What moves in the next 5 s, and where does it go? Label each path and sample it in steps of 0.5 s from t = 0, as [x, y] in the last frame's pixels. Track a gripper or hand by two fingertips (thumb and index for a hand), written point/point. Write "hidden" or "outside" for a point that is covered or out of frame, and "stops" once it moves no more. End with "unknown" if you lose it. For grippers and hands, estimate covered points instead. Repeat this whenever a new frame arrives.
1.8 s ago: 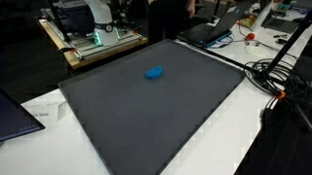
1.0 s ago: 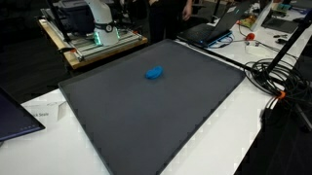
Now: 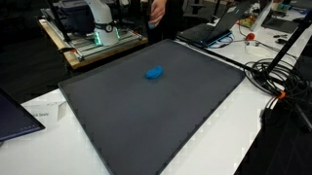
light blue spoon with black handle: [152, 21] [149, 17] [146, 13] [143, 10] [143, 8] [152, 16] [158, 28] [153, 45] [155, 50] [156, 54] [158, 59]
human hand on the right: [151, 18]/[150, 23] [145, 12]/[146, 17] [140, 7]/[142, 11] [141, 5]/[144, 9] [167, 20]/[167, 23] [180, 14]/[180, 18] [185, 7]/[186, 12] [176, 5]/[177, 10] [179, 5]/[180, 11] [183, 6]/[183, 11] [185, 6]/[185, 11]
gripper: [135, 4]/outside outside outside outside outside outside [149, 18]/[158, 12] [141, 38]/[151, 35] [141, 41]/[150, 38] [145, 47]/[154, 44] [151, 54]/[160, 51]

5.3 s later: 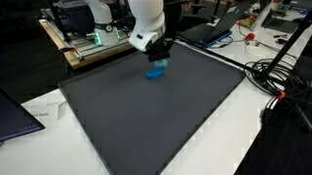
light blue spoon with black handle: [160, 61] [161, 63] [160, 65] [159, 66] [157, 68] [156, 69] [155, 70] [155, 70] hidden hidden hidden
gripper: [153, 57]/[162, 55] [154, 60]/[163, 59] [153, 62]/[161, 63] [151, 63]/[160, 64] [150, 65]/[159, 66] [149, 66]/[157, 67] [148, 67]/[157, 68] [148, 68]/[156, 69] [147, 68]/[155, 70] stops

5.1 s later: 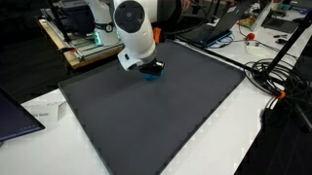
light blue spoon with black handle: hidden [155, 70] [154, 68] [154, 67] [153, 66] [155, 67] [157, 67] [159, 68] [161, 67] [162, 66] [165, 62]
gripper: [146, 70]/[154, 72] [146, 68]/[155, 70] [148, 65]/[156, 66] [148, 61]/[157, 61] [147, 58]/[156, 58] [148, 56]/[158, 55] [151, 55]/[160, 53] [153, 56]/[161, 54] [158, 53]/[166, 52] [157, 53]/[165, 53] [163, 47]/[170, 47]

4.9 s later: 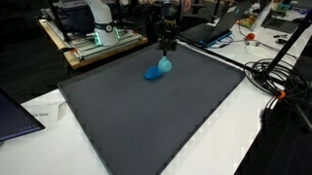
light blue spoon with black handle: [165, 62] [168, 58] [168, 61] [167, 65] [166, 68] [168, 65] [169, 63] [169, 63] [170, 63] [172, 63] [173, 61]
gripper: [163, 48]/[170, 48] [168, 42]/[174, 45] [171, 46]/[176, 49] [171, 51]/[175, 55] [172, 53]/[174, 58] [174, 50]/[177, 55] [176, 48]/[179, 54] [176, 49]/[178, 53] [175, 50]/[178, 54] [175, 52]/[178, 54] [176, 48]/[181, 49]

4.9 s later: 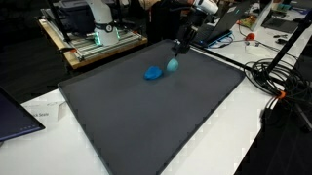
light blue spoon with black handle: [174, 62] [169, 58] [166, 54] [165, 54] [164, 57] [160, 61] [157, 64] [155, 67] [154, 70] [152, 71] [152, 68]
gripper: [178, 50]/[182, 50] [170, 44]/[176, 43] [163, 42]/[170, 39] [163, 42]/[169, 39] [160, 48]/[166, 43] [153, 55]/[159, 49] [150, 63]/[156, 56] [147, 67]/[152, 59] [144, 71]/[148, 62] [141, 72]/[145, 63] [142, 67]/[146, 58]

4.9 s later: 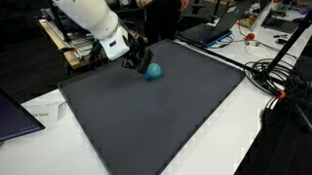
light blue spoon with black handle: [152, 69] [152, 64] [154, 62] [157, 61] [161, 60] [164, 58] [168, 52] [171, 44] [170, 50] [168, 59] [167, 66]
human hand on the right: [181, 7]/[180, 13] [181, 7]/[180, 13] [181, 7]/[180, 13] [182, 7]/[182, 13] [184, 6]/[183, 12] [186, 6]/[185, 12] [187, 6]/[187, 12] [188, 7]/[188, 13] outside outside outside
gripper: [141, 68]/[145, 59] [143, 60]/[147, 53] [143, 56]/[148, 50] [148, 53]/[154, 47] [154, 51]/[159, 47] [158, 49]/[163, 45] [164, 40]/[170, 38] [170, 28]/[176, 27] [171, 38]/[177, 36] [169, 51]/[175, 49] [169, 58]/[176, 57]

